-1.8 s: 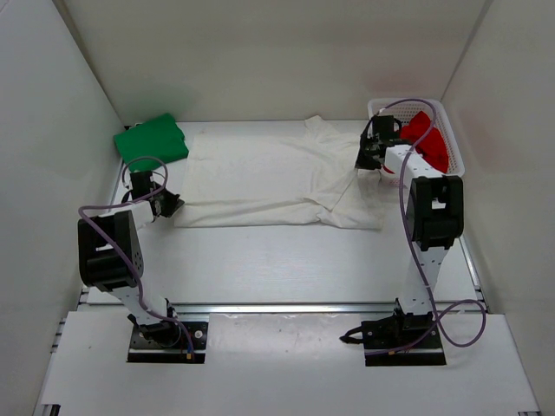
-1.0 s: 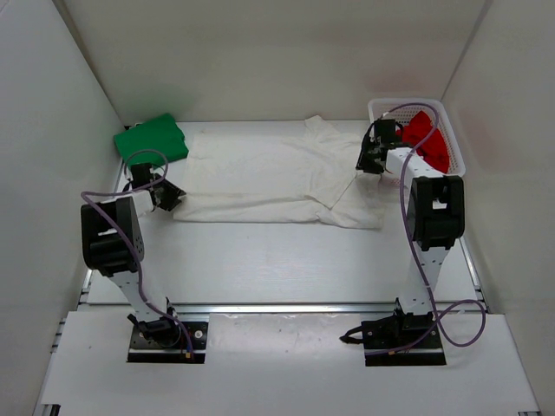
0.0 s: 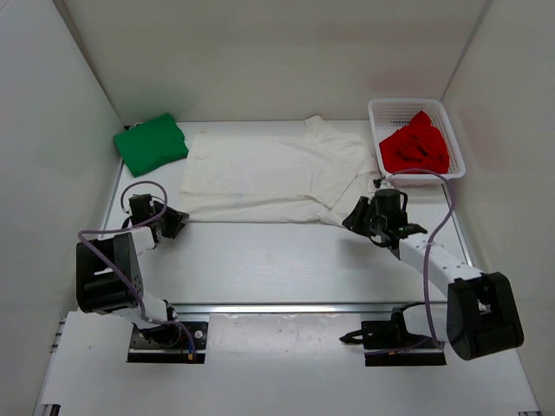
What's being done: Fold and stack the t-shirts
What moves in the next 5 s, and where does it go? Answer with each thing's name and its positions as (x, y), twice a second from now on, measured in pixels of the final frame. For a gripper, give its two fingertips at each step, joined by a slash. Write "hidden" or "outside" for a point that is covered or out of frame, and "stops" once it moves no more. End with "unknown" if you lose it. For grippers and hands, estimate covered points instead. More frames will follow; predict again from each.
white t-shirt: (281, 176) (281, 176) (281, 176) (282, 186) (278, 204) stops
robot's left gripper: (183, 223)/(186, 215) (185, 212)/(185, 212) (187, 210)/(187, 210) (181, 227)/(181, 227) (168, 263)/(180, 248) (223, 224)/(225, 223) (250, 233)/(251, 233) (251, 237)/(251, 237) stops
robot's right gripper: (344, 222)/(348, 224) (371, 225)/(380, 232) (375, 221)/(377, 223) (383, 242)/(384, 244) (374, 260)/(381, 267) (343, 226)/(345, 227) (324, 236)/(332, 238) (320, 239)/(327, 241) (315, 226)/(318, 227) (307, 195)/(312, 197) (322, 236)/(328, 237)

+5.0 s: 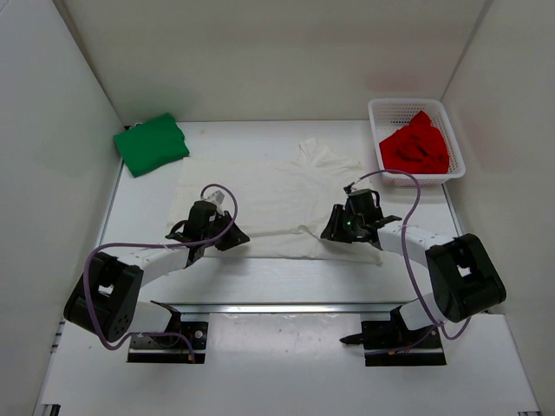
white t-shirt: (277, 206) (277, 206) (277, 206) (277, 206) (277, 207) (278, 209) (278, 215) (278, 220) (278, 224) stops
robot's left gripper: (248, 239)/(248, 239) (248, 240)/(248, 240) (248, 240)/(248, 240) (249, 240)/(249, 240) (254, 244)/(254, 244) (238, 252)/(238, 252) (235, 270)/(235, 269) (247, 241)/(248, 240) (248, 247)/(248, 246) stops
robot's right gripper: (322, 235)/(328, 237) (316, 235)/(321, 236) (312, 226)/(314, 226) (302, 195)/(306, 195) (312, 209)/(315, 210) (332, 248)/(333, 248) (331, 259)/(335, 260) (328, 164)/(332, 165) (321, 161)/(331, 163) (322, 167)/(324, 167) (306, 210)/(313, 209)

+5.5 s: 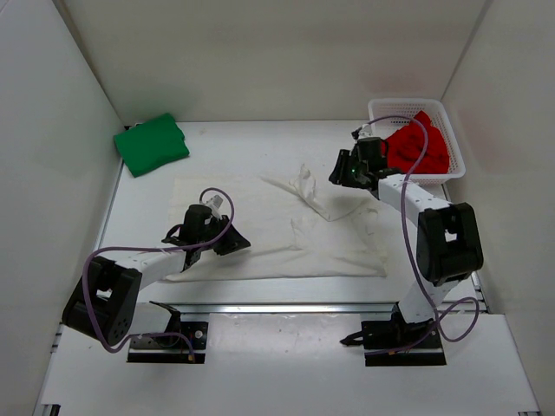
robot's left gripper: (249, 244)/(249, 244) (250, 244)/(250, 244) (249, 244)/(250, 243) (249, 241)/(249, 241) (248, 233)/(248, 233) (231, 204)/(232, 203) (186, 176)/(191, 171) (176, 181)/(182, 175) (173, 176)/(179, 172) (178, 173)/(178, 173) (170, 179)/(178, 174)
robot's right gripper: (329, 179)/(337, 180) (293, 202)/(300, 202) (307, 199)/(314, 198) (297, 197)/(305, 196) (294, 192)/(297, 192) (324, 156)/(326, 156) (339, 150)/(341, 150) (342, 143)/(344, 143) (336, 148)/(338, 148) stops

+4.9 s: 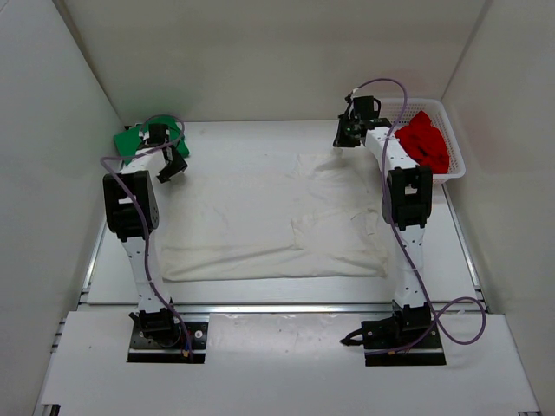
white t-shirt: (277, 222) (277, 222) (277, 222) (274, 222) (272, 232) (272, 239) stops
robot's left gripper: (169, 179)/(181, 171) (172, 180)/(177, 177) (177, 178)/(177, 178) (174, 167)/(174, 167) (168, 190)/(168, 190) (165, 189)/(165, 189) (168, 229)/(171, 226) (195, 201)/(199, 198) (236, 230)/(240, 229) stops
robot's right gripper: (333, 145)/(335, 145) (332, 145)/(333, 145) (329, 145)/(331, 145) (332, 156)/(333, 156) (338, 195)/(339, 195) (361, 229)/(362, 230) (360, 255)/(362, 255) (344, 236)/(346, 237) (324, 213)/(332, 215) (322, 224)/(324, 224) (314, 237)/(316, 237)

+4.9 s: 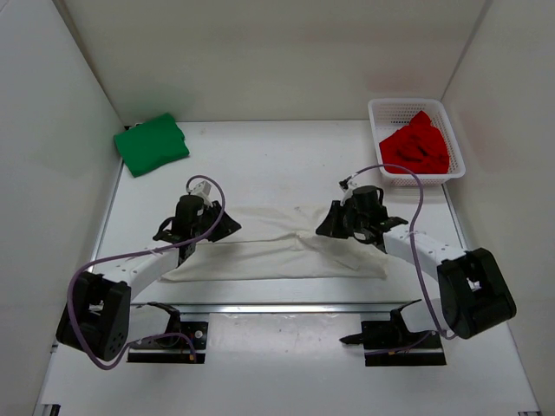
white t-shirt: (274, 242) (274, 242) (274, 242) (280, 240) (281, 240) (273, 225) (265, 209) (257, 193) (257, 192) (283, 208) (286, 212)
robot's left gripper: (236, 227)/(239, 225) (236, 224)/(239, 223) (250, 218)/(253, 216) (230, 229)/(232, 226) (240, 193)/(242, 191) (238, 210)/(242, 208) (235, 220)/(238, 219) (229, 224)/(232, 223) (231, 224)/(234, 223) (236, 247)/(242, 246) (233, 265)/(239, 264)
robot's right gripper: (316, 231)/(317, 232) (305, 256)/(307, 256) (330, 227)/(331, 227) (364, 217)/(365, 218) (338, 217)/(340, 218) (290, 164)/(291, 164) (280, 140)/(286, 140) (262, 233)/(271, 233) (262, 228)/(264, 228) (319, 213)/(332, 217) (329, 157)/(341, 161)

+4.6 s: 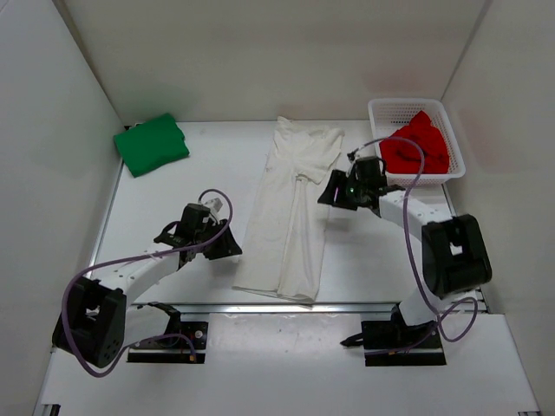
white t-shirt: (288, 211) (286, 212) (283, 213) (283, 215) (283, 215) (282, 215) (281, 212) (283, 191) (284, 177) stops
robot's left gripper: (233, 252)/(241, 251) (237, 266)/(240, 266) (236, 280)/(245, 279) (232, 283)/(242, 281) (235, 292)/(244, 290) (239, 298)/(244, 297) (238, 292)/(238, 292) (244, 201)/(244, 201) (248, 183)/(248, 183) (241, 176)/(247, 173) (266, 222)/(269, 220)
robot's right gripper: (319, 201)/(333, 204) (328, 158)/(337, 161) (311, 145)/(319, 147) (311, 181)/(323, 181) (320, 286)/(332, 287) (318, 293)/(321, 293) (318, 278)/(320, 278) (323, 189)/(325, 190) (319, 170)/(321, 170) (319, 165)/(325, 166) (288, 187)/(290, 188)

